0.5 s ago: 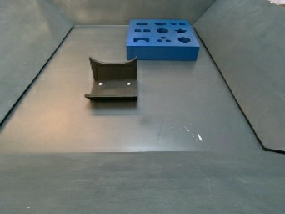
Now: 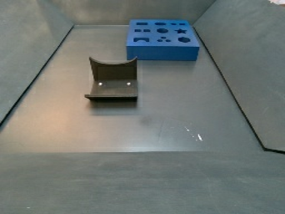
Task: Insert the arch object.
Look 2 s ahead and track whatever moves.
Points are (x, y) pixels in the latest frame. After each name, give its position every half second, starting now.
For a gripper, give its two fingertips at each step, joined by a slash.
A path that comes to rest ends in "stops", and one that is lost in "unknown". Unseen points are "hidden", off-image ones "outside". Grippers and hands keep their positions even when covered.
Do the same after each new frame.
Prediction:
yellow arch peg: hidden (148, 1) (145, 12) (142, 23) (141, 39)
robot gripper: outside outside outside (132, 19)/(151, 19) (131, 37)/(150, 37)

